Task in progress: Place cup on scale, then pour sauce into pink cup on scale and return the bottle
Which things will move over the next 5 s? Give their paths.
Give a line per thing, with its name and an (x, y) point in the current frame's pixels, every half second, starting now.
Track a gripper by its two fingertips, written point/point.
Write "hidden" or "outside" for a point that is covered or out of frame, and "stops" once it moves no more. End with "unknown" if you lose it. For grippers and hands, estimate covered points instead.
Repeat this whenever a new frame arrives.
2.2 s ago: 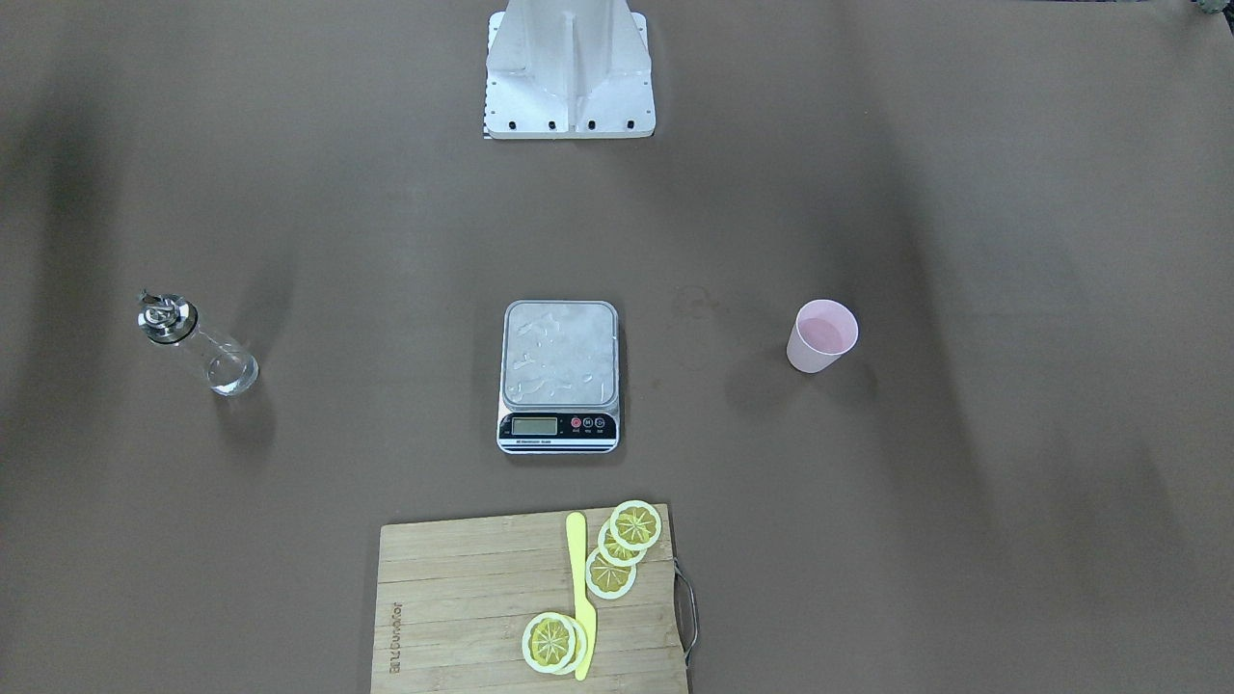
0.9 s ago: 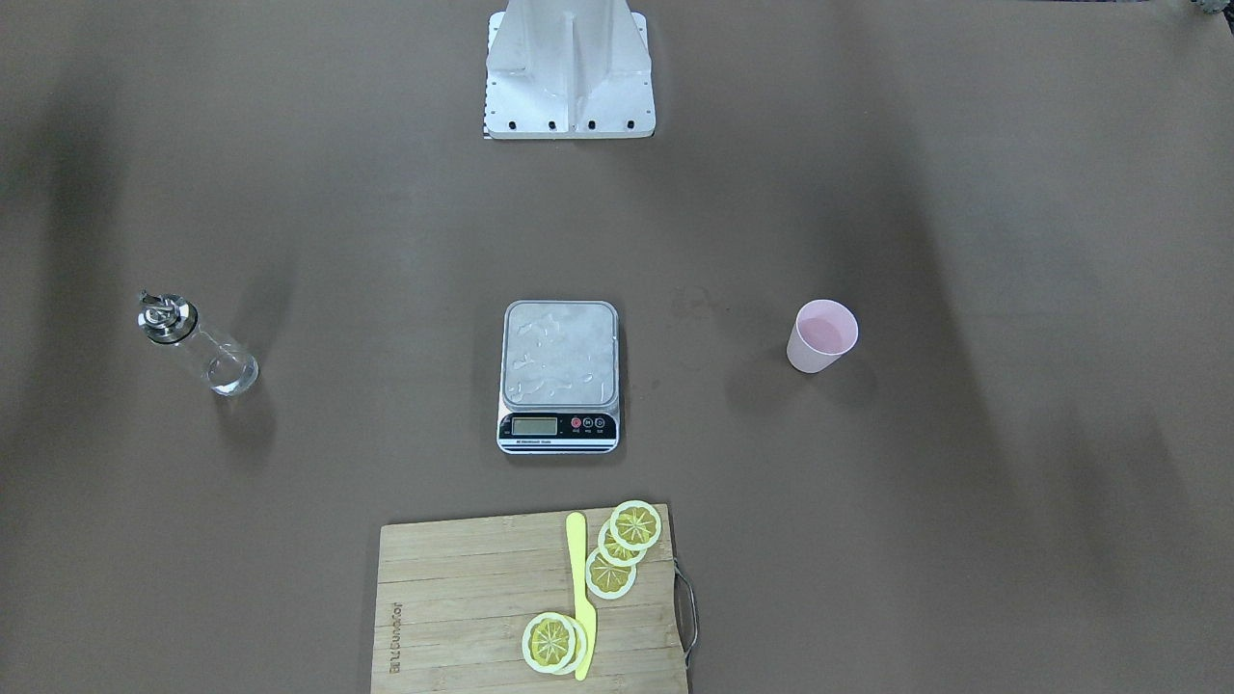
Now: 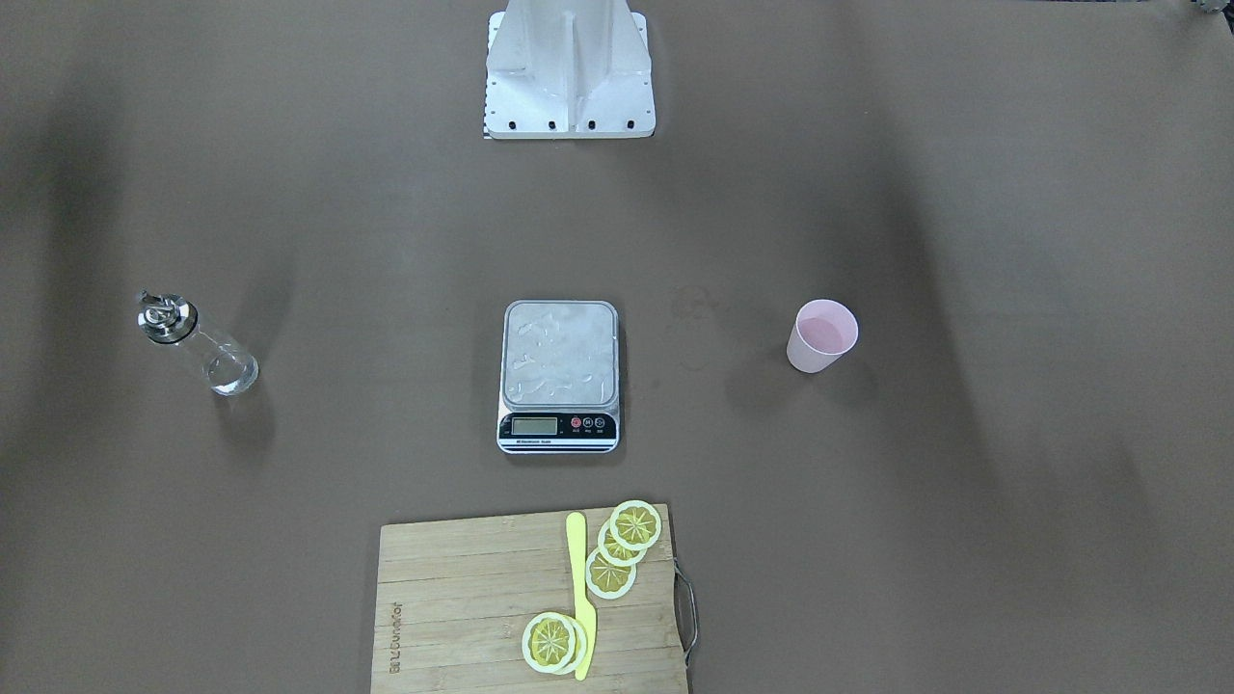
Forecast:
pink cup: (821, 335) (821, 335) (821, 335) (821, 335) (820, 335) (806, 334) (731, 337) (665, 337) (598, 336) (557, 335) (557, 333)
robot's left gripper: outside outside/(1178, 293) (1057, 317)/(994, 308) (903, 316)/(842, 312) (881, 327)/(830, 325) (844, 330)/(838, 329) (750, 325)/(748, 325) (640, 320)/(638, 320) (593, 325)/(591, 325) (604, 322)/(579, 325) (675, 310)/(603, 318)

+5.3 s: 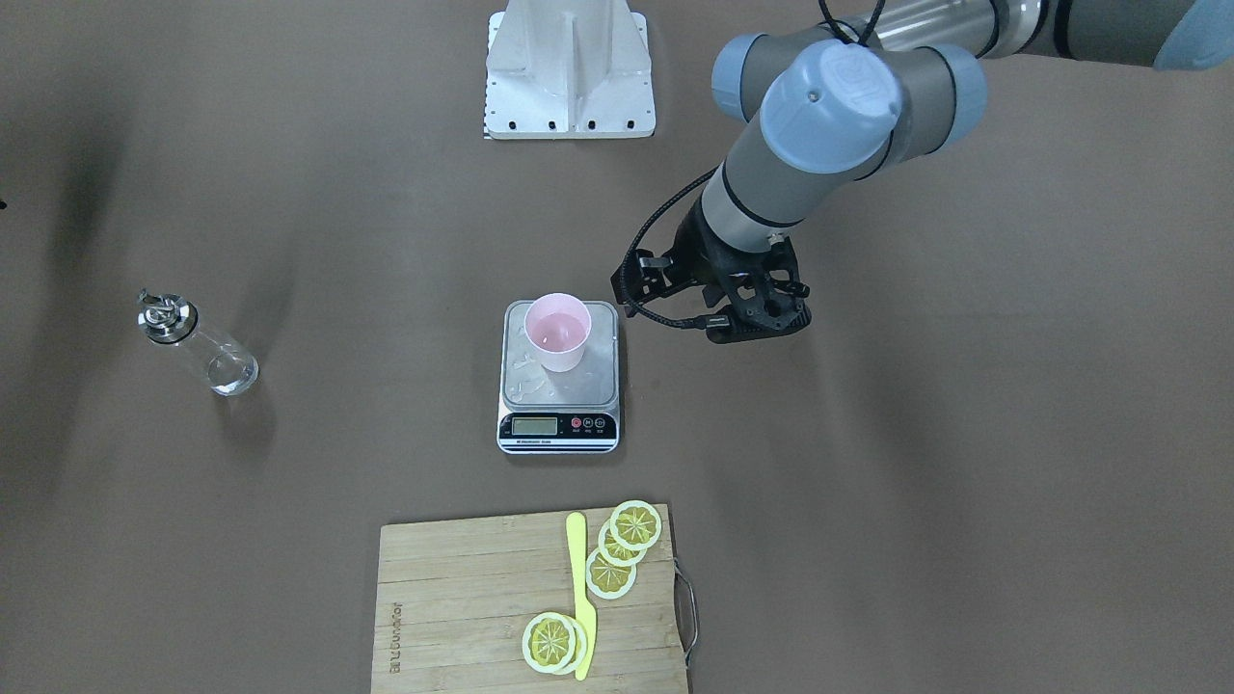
clear glass bottle with metal spout: (201, 347) (201, 347) (201, 347) (201, 347) (201, 347) (201, 347) (201, 347) (201, 347) (209, 346) (225, 345) (277, 336)
robot's left gripper: (713, 298)/(640, 306) (730, 297)/(657, 306) (735, 298)/(662, 307) (737, 297)/(664, 307) (744, 299)/(671, 310) (746, 300)/(673, 311) (748, 300)/(675, 311) (749, 299)/(677, 311) (749, 299)/(677, 311) (750, 298)/(677, 310) (766, 300)/(694, 313)
robot's right gripper: (13, 211)/outside (80, 240)/(29, 293) (136, 273)/(83, 324) (188, 296)/(132, 348) (222, 316)/(168, 367) (235, 326)/(183, 376) (236, 330)/(184, 380) (247, 337)/(196, 387) (253, 339)/(205, 385) (267, 348)/(230, 386) (311, 364)/(272, 403)

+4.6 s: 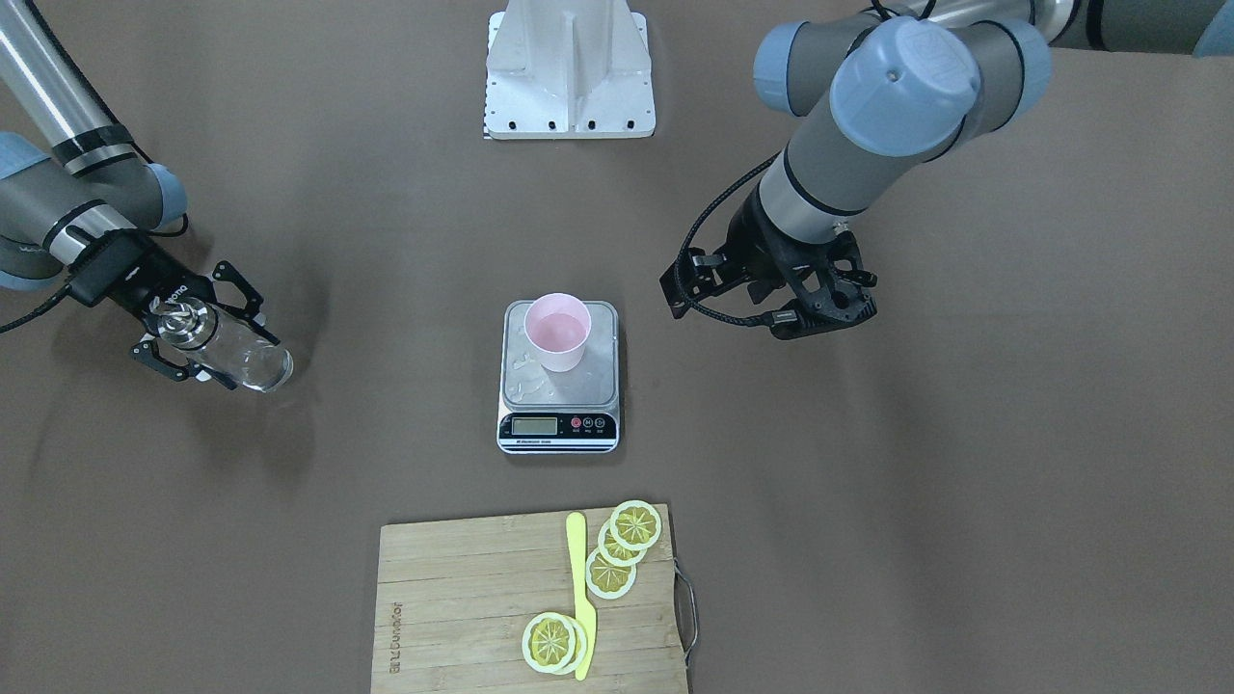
clear glass bottle with metal spout: (228, 345) (289, 334) (351, 322) (405, 311) (406, 304) (407, 296) (409, 296) (414, 302) (419, 308) stops
robot's left gripper: (750, 298)/(678, 310) (776, 300)/(704, 313) (817, 304)/(746, 318) (875, 315)/(804, 327) (911, 318)/(840, 329) (944, 315)/(874, 324) stops
robot's right gripper: (275, 349)/(238, 388) (319, 367)/(278, 406) (374, 354)/(328, 387) (428, 322)/(386, 347) (413, 306)/(378, 329) (398, 299)/(373, 323) (396, 301)/(378, 327) (393, 306)/(383, 335) (384, 305)/(381, 337) (384, 314)/(388, 347) (377, 313)/(385, 348)

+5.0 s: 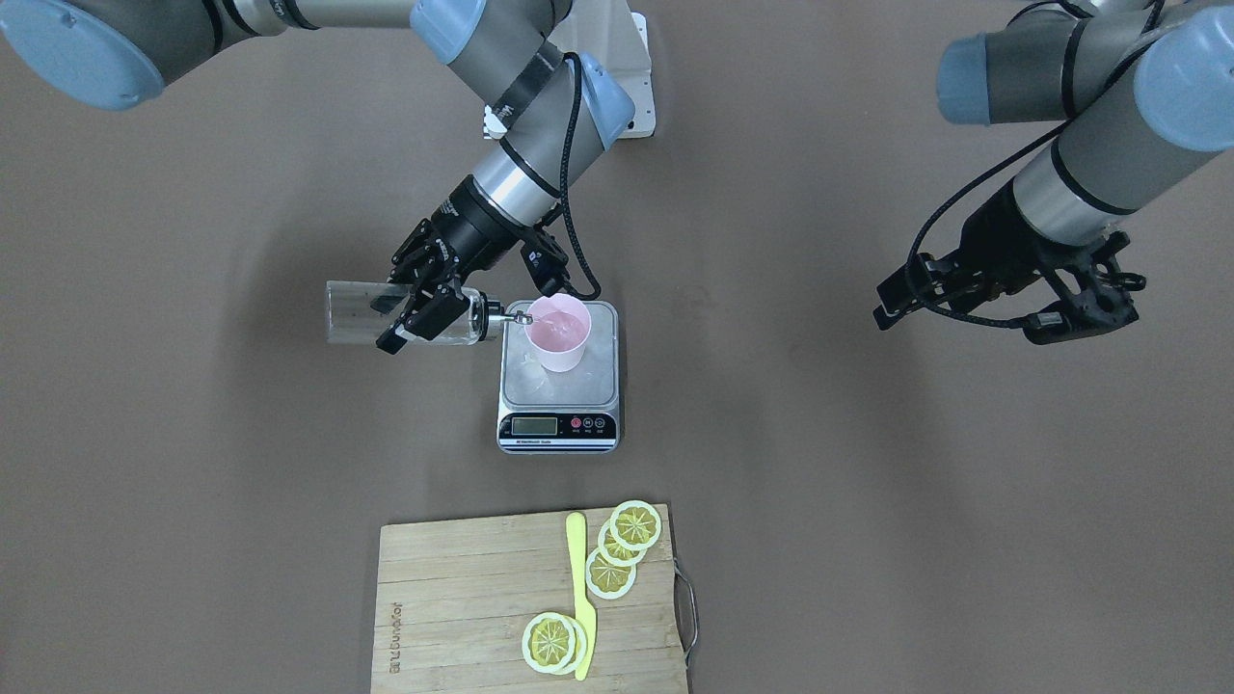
clear glass bottle with metal spout: (413, 314) (396, 309) (379, 304) (343, 307) (267, 317) (164, 328) (121, 337) (92, 344) (73, 333) stops
robot's right gripper: (377, 313)/(385, 348) (382, 313)/(387, 346) (366, 307)/(350, 334) (340, 315)/(301, 343) (266, 331)/(217, 366) (200, 335)/(148, 373) (159, 351)/(109, 390) (140, 343)/(95, 382) (128, 338)/(85, 377) (124, 340)/(82, 378) (126, 322)/(71, 375)

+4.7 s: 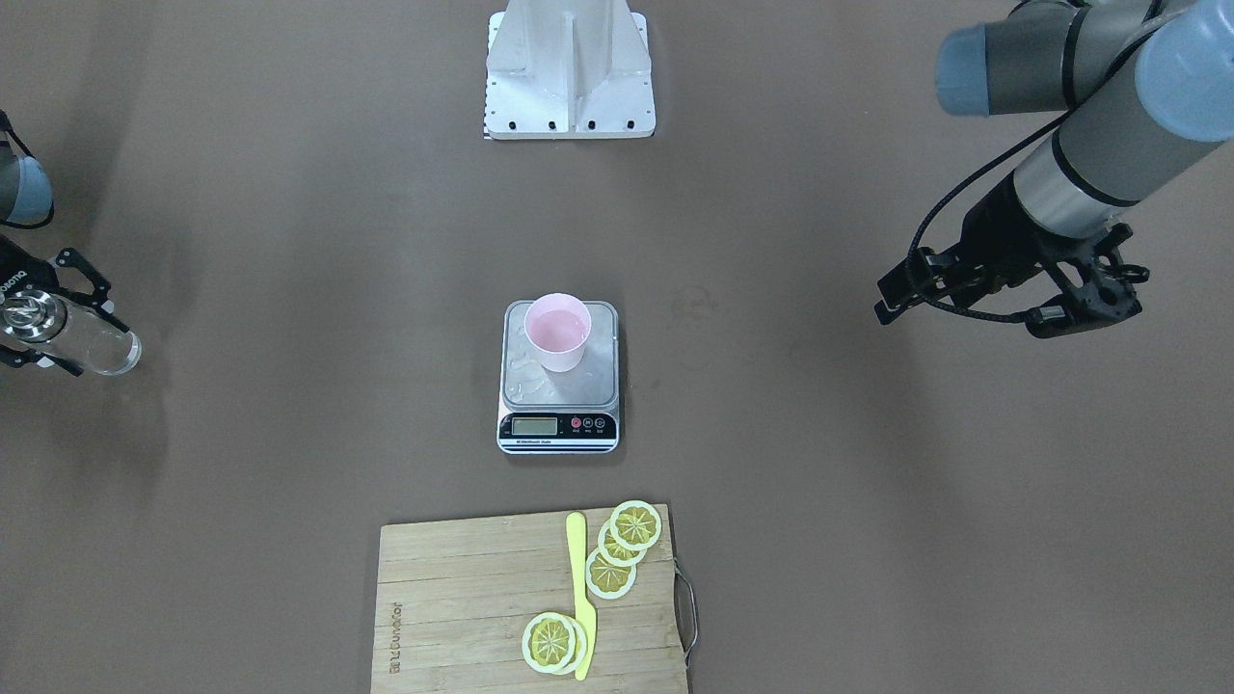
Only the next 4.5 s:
robot's left gripper: (953, 305)/(883, 315) (952, 304)/(882, 315) (954, 304)/(884, 315) (966, 303)/(895, 313) (1054, 317)/(977, 317) outside/(1171, 321) outside outside stops
robot's right gripper: (124, 337)/(82, 376) (124, 316)/(67, 372) (78, 275)/(22, 331) outside outside outside outside outside outside outside

